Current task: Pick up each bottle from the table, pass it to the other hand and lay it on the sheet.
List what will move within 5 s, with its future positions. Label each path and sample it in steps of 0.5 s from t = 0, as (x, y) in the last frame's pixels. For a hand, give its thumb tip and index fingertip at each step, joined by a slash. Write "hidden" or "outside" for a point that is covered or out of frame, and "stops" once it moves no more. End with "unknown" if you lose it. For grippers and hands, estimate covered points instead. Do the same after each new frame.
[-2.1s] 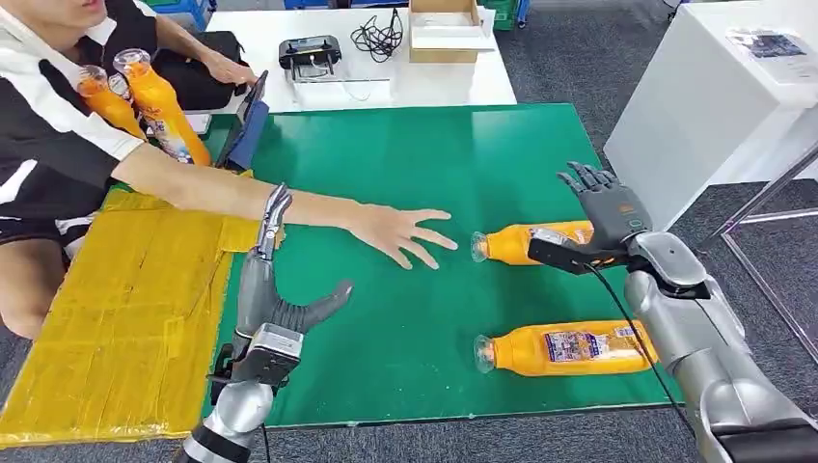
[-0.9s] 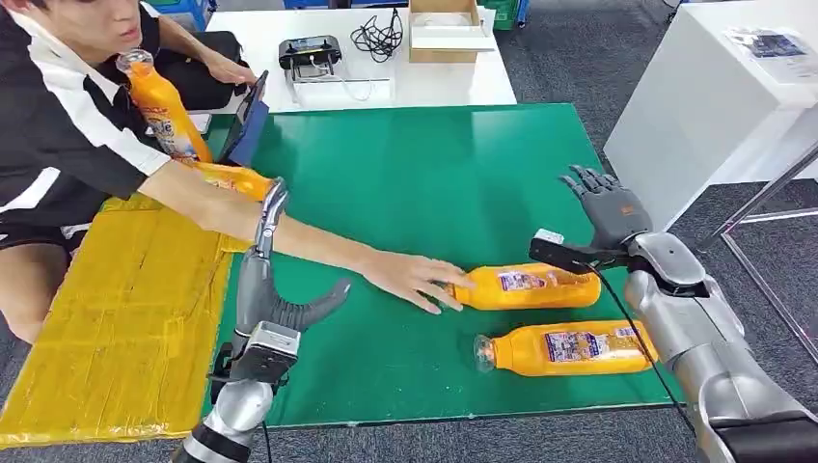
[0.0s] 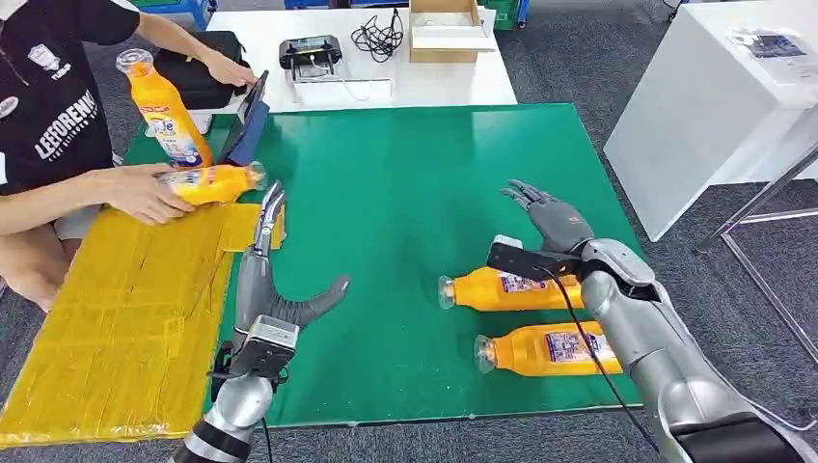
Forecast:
orange detergent bottle: (521, 288) (521, 288) (521, 288) (523, 285) (523, 286) (523, 280) (519, 275) (516, 258) (504, 239) (451, 252) (398, 265)
orange detergent bottle: (201, 185) (184, 133) (284, 130) (284, 130) (284, 130) (284, 130) (285, 129) (292, 118) (300, 105) stops
orange detergent bottle: (165, 113) (165, 113) (165, 113) (161, 114) (207, 144) (234, 142) (244, 137) (253, 127) (262, 115) stops
left robot hand: (345, 279)/(282, 191) (344, 278)/(281, 192) (344, 276)/(281, 192) (341, 275)/(279, 193) (336, 275)/(273, 192) (336, 274)/(272, 193) (341, 273)/(278, 191) (359, 285)/(309, 202) (382, 303)/(351, 217) (398, 309)/(373, 210) (415, 315)/(394, 203)
right robot hand: (519, 248)/(502, 192) (470, 288)/(459, 239) (476, 294)/(464, 249) (492, 297)/(487, 248) (521, 298)/(519, 249) (538, 299)/(539, 252) (543, 302)/(547, 254) (528, 295)/(551, 242) (497, 289)/(545, 230) (448, 313)/(490, 250) (398, 338)/(434, 270)
human hand on the left: (178, 168)/(194, 207) (196, 153)/(220, 166) (286, 152)/(309, 161) (148, 127)/(178, 138) (202, 160)/(231, 175) (225, 163)/(259, 180) (235, 159)/(280, 171) (243, 150)/(295, 156) (246, 142)/(296, 145) (225, 150)/(254, 155) (204, 158)/(213, 164)
human hand on the right: (239, 84)/(257, 81) (239, 83)/(257, 79) (236, 78)/(254, 73) (236, 78)/(254, 73) (236, 79)/(254, 74) (236, 79)/(253, 75) (235, 79)/(254, 77) (230, 78)/(249, 75) (224, 77)/(243, 72) stops

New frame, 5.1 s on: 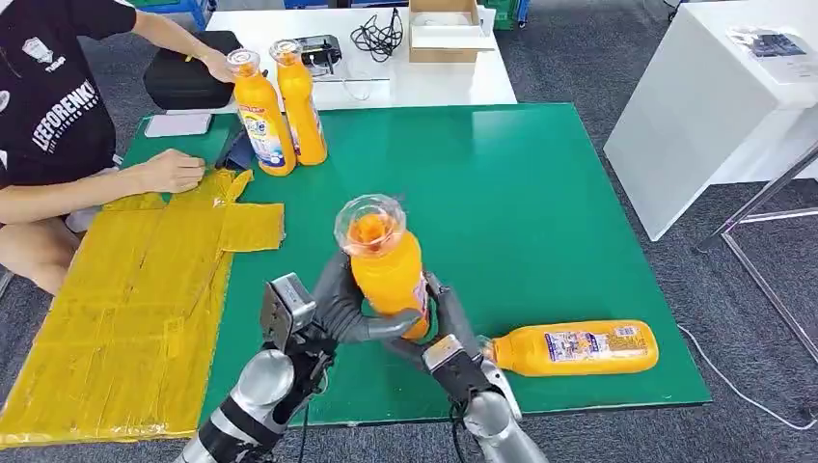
orange detergent bottle: (387, 267) (382, 268) (382, 270) (247, 224) (187, 263) (190, 267) (211, 270) (222, 266) (219, 270) (219, 270) (220, 253)
orange detergent bottle: (569, 348) (569, 348) (569, 348) (569, 348) (569, 348) (569, 348) (569, 348) (569, 348) (559, 334) (547, 311) (522, 268)
left robot hand: (418, 316)/(399, 202) (420, 311)/(399, 207) (419, 310)/(408, 233) (272, 246)/(278, 191) (208, 276)/(216, 230) (230, 268)/(235, 218) (291, 265)/(290, 220) (344, 285)/(337, 215) (358, 333)/(369, 238) (358, 339)/(373, 242) (357, 350)/(363, 261)
right robot hand: (389, 343)/(423, 274) (382, 343)/(419, 272) (374, 344)/(419, 275) (438, 349)/(452, 269) (529, 365)/(521, 287) (621, 358)/(613, 277) (635, 371)/(630, 295) (603, 373)/(587, 306) (562, 356)/(538, 294) (544, 336)/(530, 284) (528, 308)/(532, 234)
human hand on the left: (199, 160)/(204, 166) (201, 161)/(209, 166) (204, 162)/(217, 166) (189, 153)/(216, 163) (193, 156)/(210, 166) (200, 161)/(213, 167) (199, 160)/(212, 166) (199, 160)/(212, 166) (194, 164)/(207, 170) (197, 169)/(208, 175) (187, 198)/(202, 217)

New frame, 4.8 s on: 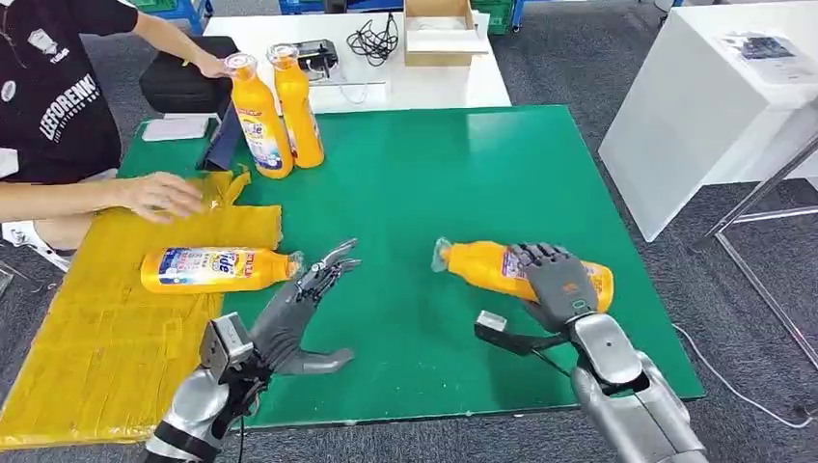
orange detergent bottle: (219, 270) (222, 228) (259, 151) (277, 147) (295, 142) (302, 141) stops
orange detergent bottle: (525, 274) (516, 258) (486, 239) (435, 259) (385, 279) (358, 283) (356, 278) (292, 227) (213, 229) (189, 256) (199, 257)
left robot hand: (351, 354)/(359, 262) (366, 344)/(368, 258) (386, 327)/(382, 237) (390, 325)/(384, 233) (395, 323)/(386, 229) (392, 318)/(391, 240) (397, 311)/(390, 244) (320, 252)/(321, 191) (237, 246)/(247, 195) (216, 269)/(226, 226) (227, 269)/(234, 219)
right robot hand: (525, 304)/(511, 247) (533, 313)/(564, 214) (446, 280)/(515, 252) (417, 306)/(465, 256) (389, 331)/(415, 260) (372, 339)/(390, 261) (363, 335)/(389, 254) (393, 331)/(453, 250) (469, 317)/(564, 238) (503, 303)/(601, 225) (500, 302)/(587, 223)
human hand on the left: (189, 183)/(203, 196) (183, 221)/(199, 249) (248, 164)/(289, 185) (249, 169)/(278, 185) (250, 173)/(268, 185) (240, 167)/(252, 176) (195, 132)/(205, 140) (166, 113)/(177, 120) stops

